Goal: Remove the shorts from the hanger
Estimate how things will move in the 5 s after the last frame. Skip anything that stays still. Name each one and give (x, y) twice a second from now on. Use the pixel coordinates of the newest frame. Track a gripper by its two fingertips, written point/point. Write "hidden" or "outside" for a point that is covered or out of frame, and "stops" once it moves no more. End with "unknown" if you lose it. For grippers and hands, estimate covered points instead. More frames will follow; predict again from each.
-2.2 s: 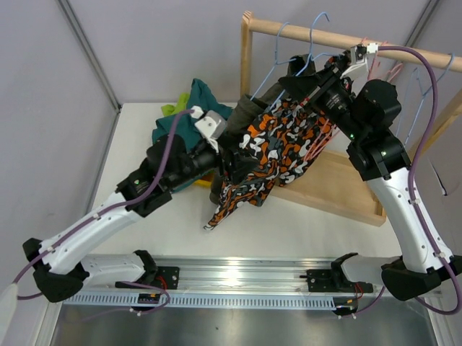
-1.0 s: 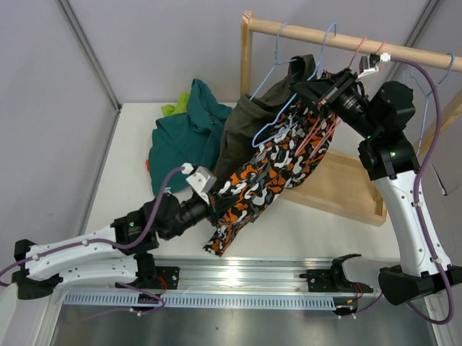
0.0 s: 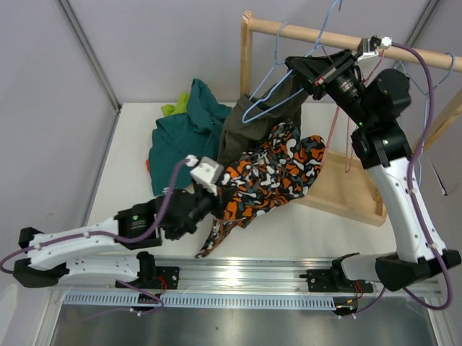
orange camouflage shorts: (264, 180) (253, 193) (242, 192) (210, 192) (190, 183) (123, 186) (139, 114) (168, 128) (181, 137) stops
olive green shorts: (258, 121) (256, 121) (257, 118) (256, 117) (256, 115) (250, 130) (258, 130) stops
blue wire hanger: (289, 84) (294, 91) (307, 109) (332, 108) (324, 84) (339, 93) (326, 97) (329, 98) (327, 97) (328, 99) (333, 99)
robot's left gripper: (235, 186)/(235, 186) (216, 192)/(216, 192) (199, 184)/(199, 184) (164, 158)/(164, 158) (123, 140)/(123, 140) (67, 99)/(67, 99) (112, 25)/(112, 25) (174, 61)/(174, 61) (175, 101)/(200, 98) (140, 132)/(169, 133) (145, 157)/(172, 160)
robot's right gripper: (289, 59)/(289, 59) (291, 73)/(291, 73) (299, 78)/(301, 95) (318, 92)/(328, 110) (342, 129)/(364, 145) (348, 143)/(373, 156) (333, 153)/(358, 164) (326, 155)/(349, 163) (298, 102)/(314, 103) (263, 83)/(282, 88) (246, 81)/(263, 85)

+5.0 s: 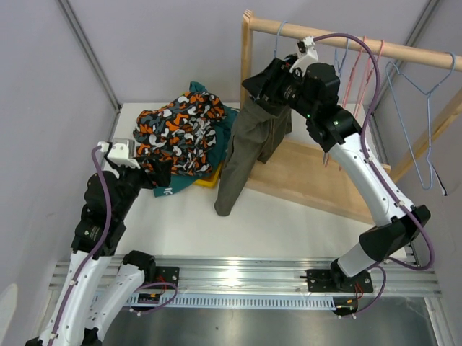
olive green shorts: (257, 133) (257, 131) (257, 116) (260, 115) (270, 123) (275, 139) (274, 144) (264, 160) (250, 170) (230, 169) (184, 147)
blue wire hanger: (334, 99) (321, 99) (324, 99) (322, 98) (324, 99) (322, 98) (325, 98) (329, 99) (332, 99) (327, 96) (319, 96)
blue wire hanger: (275, 76) (271, 76) (264, 63) (264, 61) (274, 76) (277, 100) (288, 114) (285, 118) (289, 91) (294, 97) (290, 90)
robot's left gripper: (144, 157)/(172, 160) (150, 158)/(177, 161) (210, 140)/(229, 158) (247, 150)/(262, 168) (262, 157)/(262, 158) (264, 203)/(264, 203) (252, 159)/(252, 159) (240, 152)/(240, 152) (221, 168)/(221, 168) (199, 165)/(199, 165) (163, 103)/(163, 103)
robot's right gripper: (245, 82)/(261, 87) (255, 86)/(255, 86) (248, 74)/(248, 74) (249, 76)/(249, 76) (262, 80)/(262, 80) (260, 90)/(260, 90) (278, 112)/(278, 112) (272, 116)/(272, 116) (279, 81)/(279, 81) (278, 90)/(281, 96) (299, 120)/(310, 134)

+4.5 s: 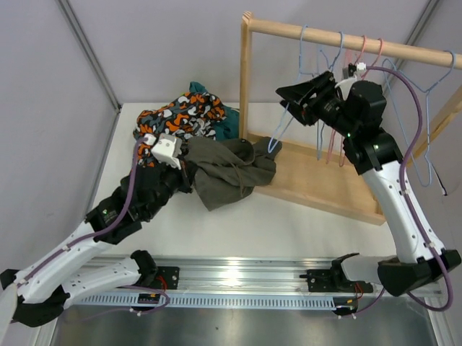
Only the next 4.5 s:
orange camouflage shorts: (179, 136) (179, 136) (179, 136) (178, 141) (176, 146) stops
olive green shorts: (228, 169) (180, 144) (180, 108) (189, 136) (188, 141) stops
blue wire hanger: (327, 95) (318, 97) (325, 94) stops
blue wire hanger: (295, 98) (290, 89) (294, 93) stops
robot's left gripper: (197, 162)/(197, 162) (160, 98)/(160, 98) (156, 20)/(156, 20) (210, 134)/(210, 134) (195, 112)/(218, 110) (145, 101)/(175, 101) (133, 177)/(160, 179) (136, 182)/(163, 183) stops
robot's right gripper: (278, 91)/(282, 101) (302, 123)/(313, 137) (319, 169)/(334, 180) (318, 174)/(335, 184) (324, 180)/(340, 190) (337, 187)/(357, 195) (344, 205)/(364, 208) (336, 193)/(360, 197) (338, 195)/(362, 198) (340, 196)/(364, 199)

